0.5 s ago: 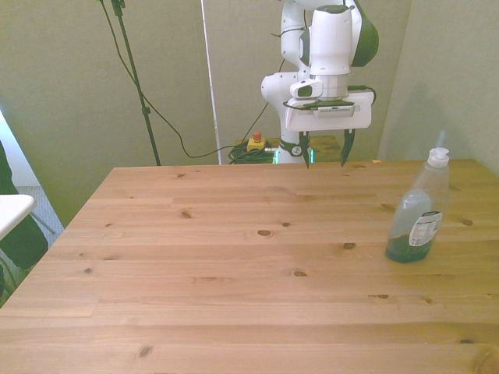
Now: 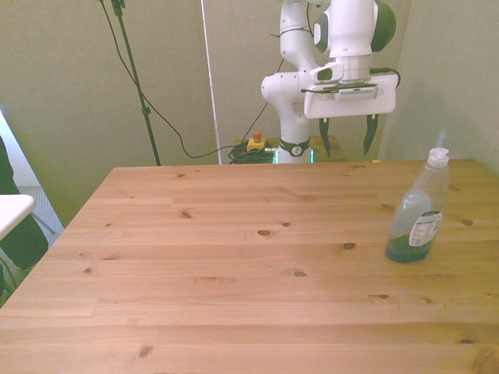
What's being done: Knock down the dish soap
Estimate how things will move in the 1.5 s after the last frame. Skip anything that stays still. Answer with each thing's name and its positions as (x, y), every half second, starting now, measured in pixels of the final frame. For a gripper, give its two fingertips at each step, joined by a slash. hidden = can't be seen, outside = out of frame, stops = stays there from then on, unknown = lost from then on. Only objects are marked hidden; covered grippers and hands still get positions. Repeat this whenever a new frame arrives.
robot gripper: (329, 157)/(365, 154) (357, 153)/(384, 152) (373, 175)/(385, 175) (395, 192)/(399, 192)

